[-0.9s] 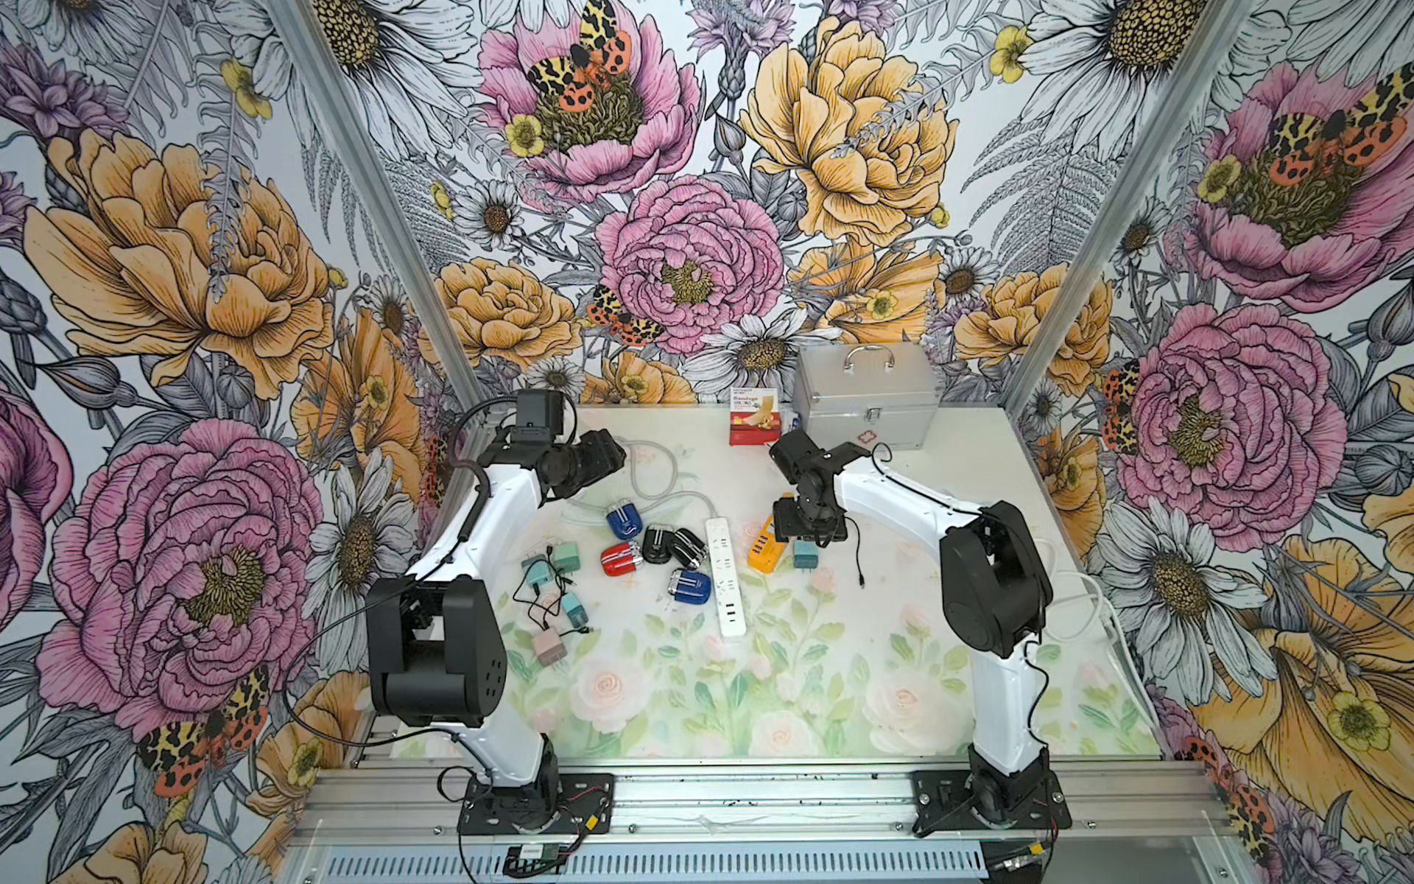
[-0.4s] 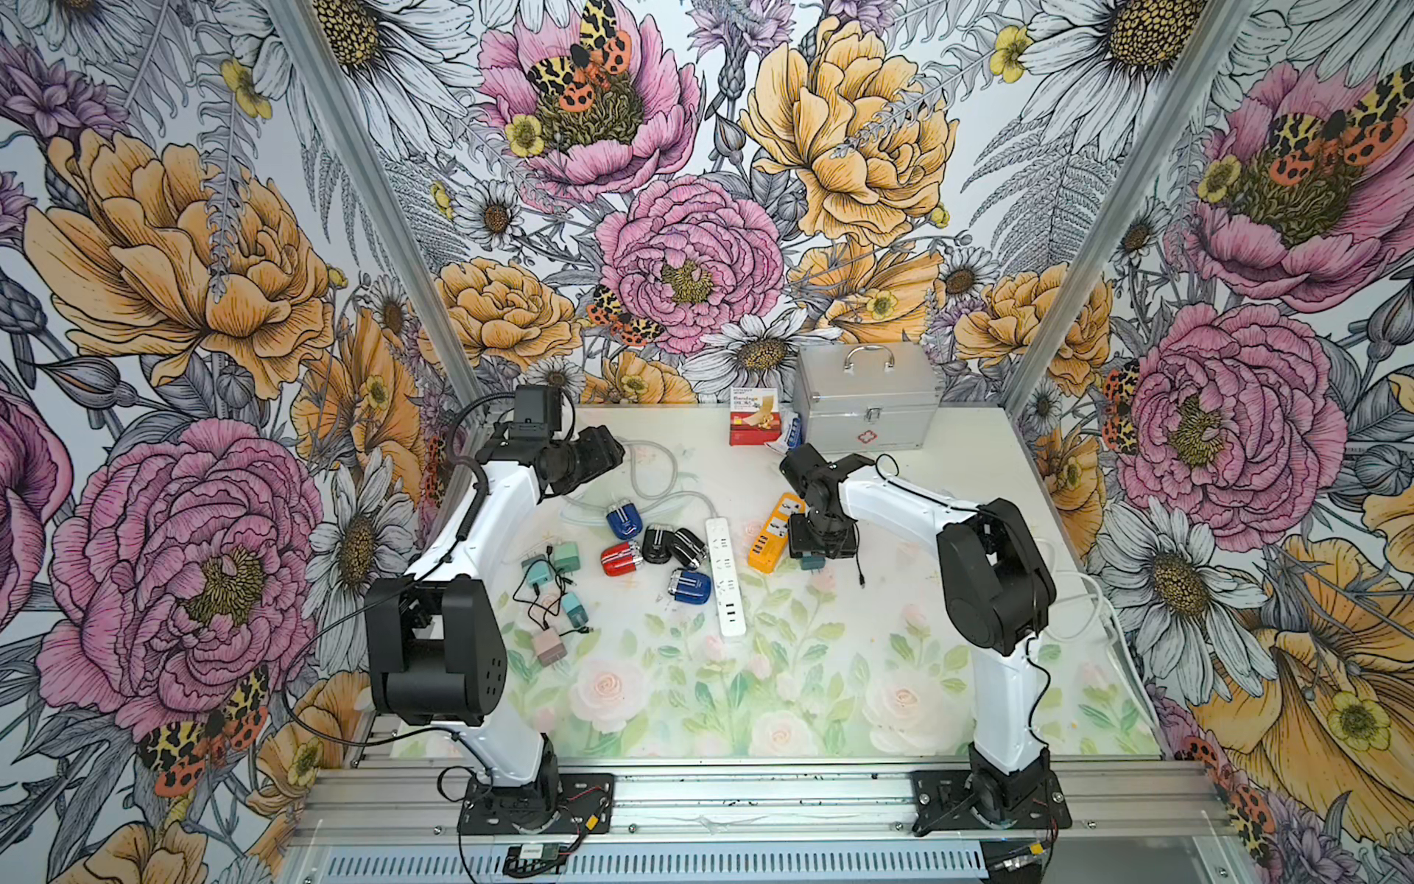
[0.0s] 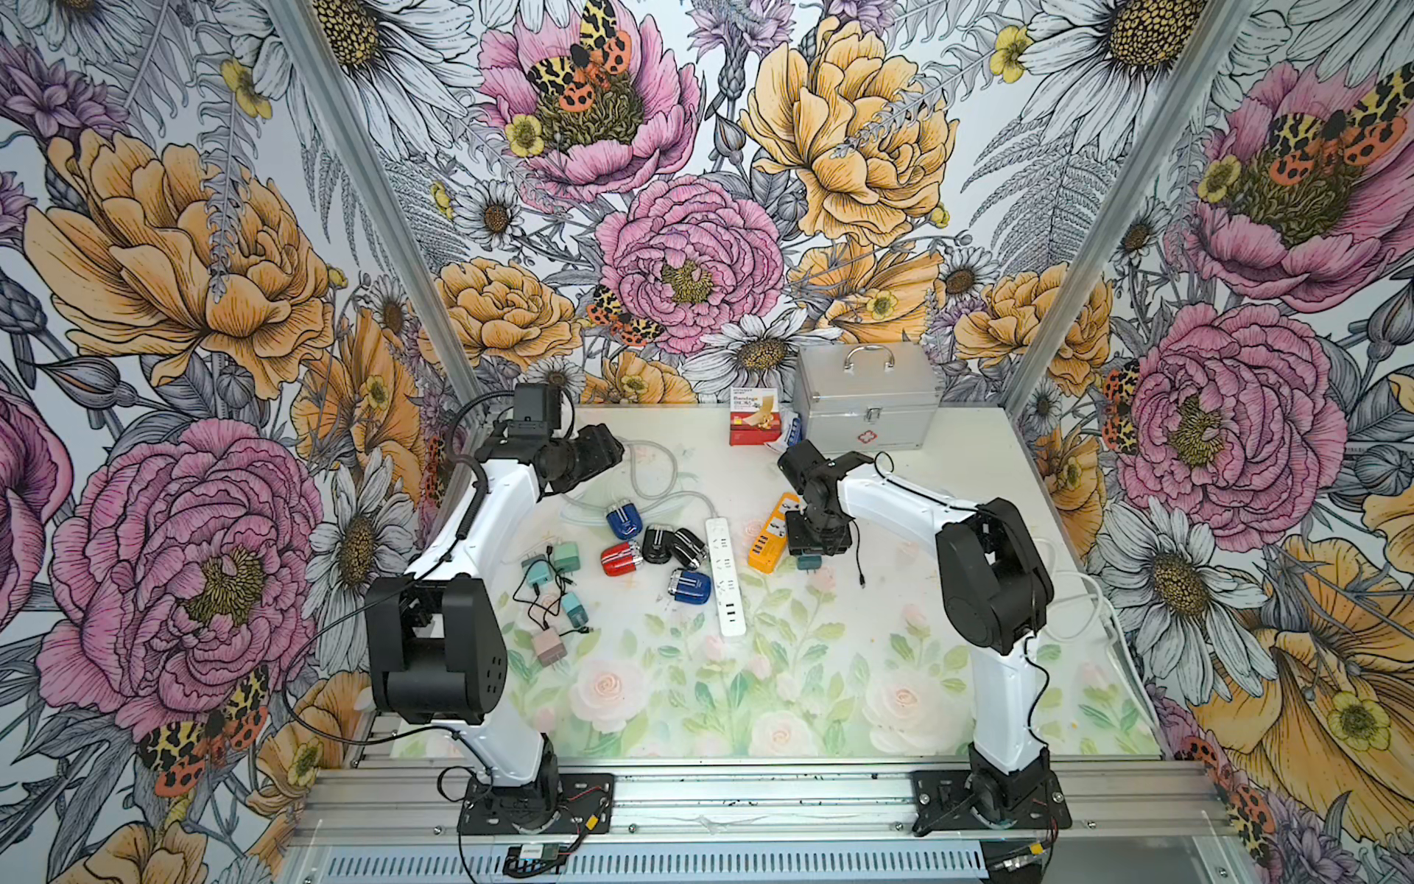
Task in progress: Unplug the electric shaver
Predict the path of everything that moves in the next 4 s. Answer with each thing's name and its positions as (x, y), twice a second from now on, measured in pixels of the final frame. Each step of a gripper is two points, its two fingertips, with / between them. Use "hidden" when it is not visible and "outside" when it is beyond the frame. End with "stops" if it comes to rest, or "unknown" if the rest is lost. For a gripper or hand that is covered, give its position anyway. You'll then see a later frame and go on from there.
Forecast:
teal plug adapter: (806, 557) hidden hidden hidden hidden hidden (601, 648) stops
robot's left gripper: (590, 467)/(621, 449) (590, 467)/(621, 449) (575, 453)/(606, 433) (553, 456)/(582, 432) (545, 458)/(574, 433) (553, 471)/(583, 447) (545, 497)/(586, 482) (525, 535)/(569, 526) (523, 521)/(577, 511)
robot's right gripper: (796, 552)/(821, 551) (798, 559)/(819, 557) (742, 512)/(763, 505) (624, 563)/(640, 545) (595, 643)/(605, 620) (595, 657)/(611, 616) (664, 573)/(701, 523) (896, 516)/(956, 513) (928, 521)/(985, 529)

